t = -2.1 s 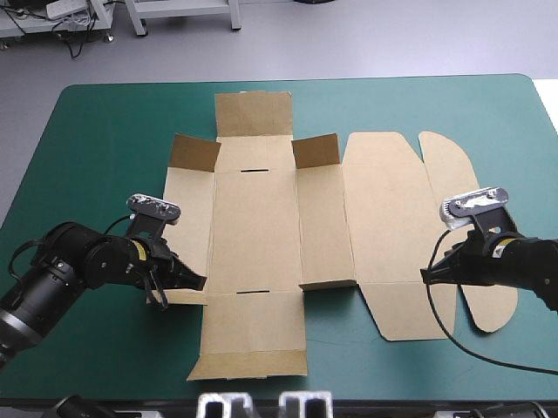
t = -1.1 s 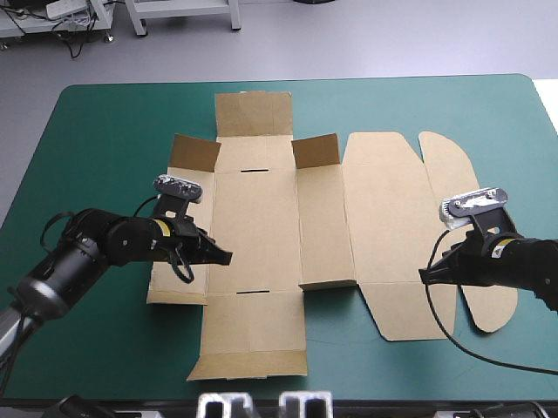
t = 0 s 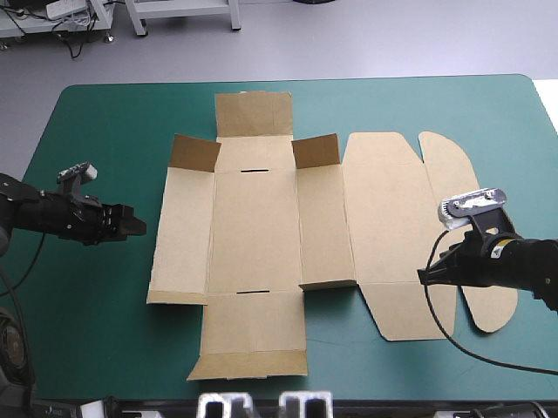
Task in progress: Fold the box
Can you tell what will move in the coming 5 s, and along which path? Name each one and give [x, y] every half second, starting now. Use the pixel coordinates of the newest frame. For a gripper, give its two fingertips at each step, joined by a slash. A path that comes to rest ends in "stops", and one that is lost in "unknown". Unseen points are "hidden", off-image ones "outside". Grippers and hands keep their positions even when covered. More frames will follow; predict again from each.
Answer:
brown cardboard box: [324, 233] [324, 233] [325, 233] [331, 230] [339, 232] [340, 252] [287, 265] [286, 253] [290, 238] [294, 242] [294, 243]
left gripper: [146, 227]/[131, 235] [179, 246]/[160, 259] [195, 246]/[181, 255] [199, 230]/[195, 233] [216, 197]/[213, 201] [255, 174]/[254, 178] [271, 168]/[270, 172] [267, 162]/[267, 166] [263, 155]/[263, 159] stops
right gripper: [431, 272]/[432, 275] [430, 272]/[432, 275] [430, 274]/[432, 278] [429, 270]/[431, 273] [429, 234]/[431, 237] [436, 168]/[437, 171] [421, 113]/[423, 116] [406, 88]/[408, 91] [398, 79]/[400, 82] [392, 84]/[394, 88] [388, 95]/[390, 98]

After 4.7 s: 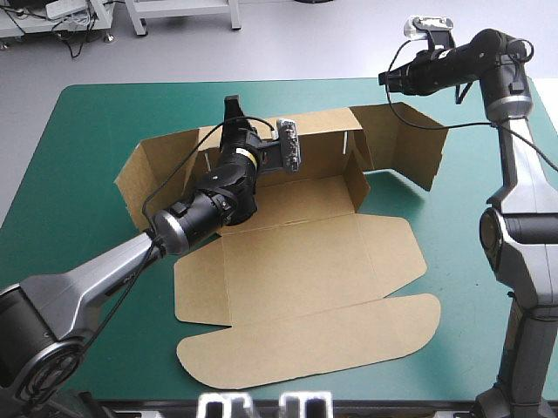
left gripper: [257, 157]/[258, 161] [260, 157]/[261, 161] [263, 158]/[264, 162] [265, 158]/[265, 162] [266, 159]/[267, 163] [266, 159]/[267, 164] [266, 160]/[267, 164] [268, 161]/[269, 165] [270, 155]/[271, 159] stops
right gripper: [389, 87]/[391, 91] [388, 100]/[389, 103] [386, 113]/[388, 116] [380, 132]/[381, 136] [370, 151]/[372, 154] [371, 171]/[370, 189] [356, 185]/[367, 192] [340, 177]/[358, 191] [342, 167]/[356, 185] [345, 161]/[355, 181] [347, 156]/[354, 178]

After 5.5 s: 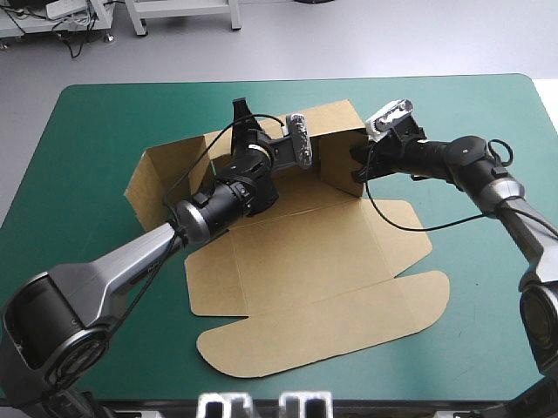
brown cardboard box: [291, 234] [301, 238] [310, 241] [309, 241] [307, 241] [313, 254] [323, 263] [336, 266] [345, 268] stops
left gripper: [271, 154]/[272, 159] [273, 156]/[280, 174] [275, 158]/[287, 189] [265, 149]/[279, 185] [235, 137]/[253, 176] [183, 134]/[191, 163] [158, 132]/[157, 155] [154, 129]/[152, 151] [152, 127]/[149, 148] [153, 129]/[151, 150] [155, 135]/[152, 153]
right gripper: [350, 152]/[352, 175] [353, 158]/[353, 174] [357, 165]/[354, 172] [357, 165]/[354, 172] [357, 165]/[353, 172] [364, 172]/[362, 178] [370, 170]/[371, 175] [372, 162]/[377, 164] [374, 153]/[382, 153] [372, 144]/[389, 144] [372, 167]/[388, 166]

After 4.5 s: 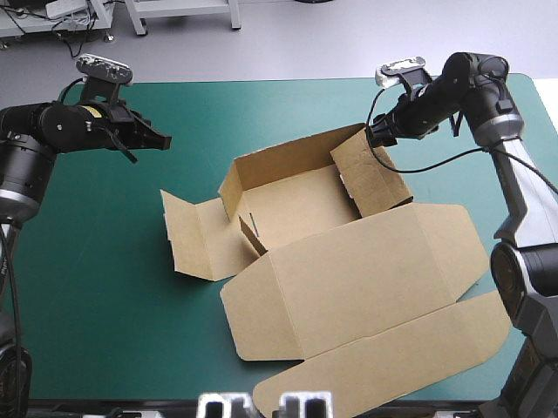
brown cardboard box: [345, 270] [344, 269] [344, 267] [361, 226] [353, 187] [354, 182] [362, 187] [353, 183] [345, 181] [336, 187] [331, 190]
left gripper: [153, 129]/[151, 150] [156, 135]/[152, 153] [156, 137]/[153, 154] [142, 128]/[138, 143] [142, 130]/[130, 141] [183, 128]/[173, 136] [234, 124]/[230, 130] [248, 123]/[247, 128] [259, 120]/[258, 126] [248, 114]/[241, 125] [239, 112]/[229, 124]
right gripper: [371, 143]/[390, 144] [372, 170]/[388, 168] [373, 186]/[386, 182] [402, 140]/[411, 141] [415, 104]/[423, 108] [413, 98]/[421, 102] [408, 99]/[416, 104] [396, 99]/[404, 103] [383, 99]/[391, 103] [368, 103]/[377, 106] [359, 104]/[368, 108]

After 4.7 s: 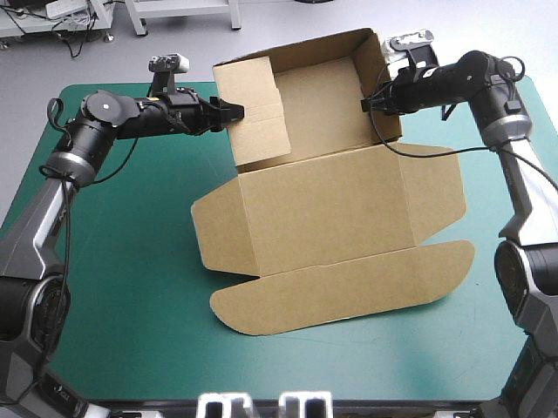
brown cardboard box: [332, 189] [330, 191] [328, 193] [337, 226] [333, 246] [329, 250] stops
left gripper: [243, 111]/[233, 125] [236, 113]/[226, 124] [229, 116]/[220, 124] [238, 148]/[228, 151] [247, 161]/[237, 164] [252, 164]/[242, 166] [256, 165]/[245, 167] [266, 174]/[243, 167] [241, 150]/[216, 143] [204, 194]/[178, 191] [180, 259]/[161, 255]
right gripper: [362, 104]/[371, 108] [357, 104]/[366, 108] [352, 103]/[361, 107] [364, 136]/[372, 138] [373, 167]/[382, 167] [374, 176]/[384, 175] [374, 179]/[384, 178] [367, 183]/[393, 178] [369, 172]/[406, 164] [378, 160]/[406, 151] [372, 178]/[389, 174]

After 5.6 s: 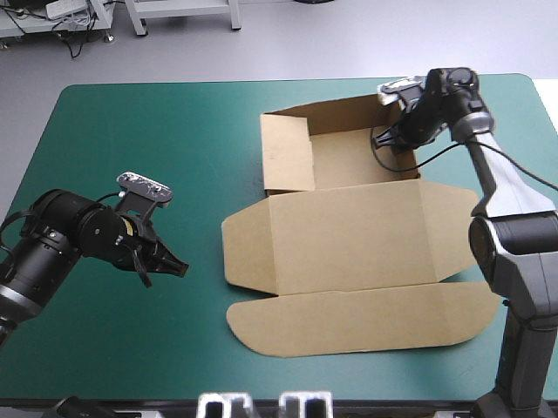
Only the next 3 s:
brown cardboard box: [357, 231] [432, 213] [465, 215] stops
left gripper: [174, 271]/[157, 266] [173, 270]/[155, 266] [171, 268]/[153, 265] [171, 268]/[153, 265] [171, 268]/[153, 265] [171, 268]/[153, 265] [160, 292]/[148, 293]
right gripper: [395, 152]/[404, 150] [496, 151]/[505, 151] [548, 167]/[556, 168] [547, 130]/[556, 134] [532, 90]/[539, 91] [434, 163]/[455, 165] [446, 274]/[463, 278]

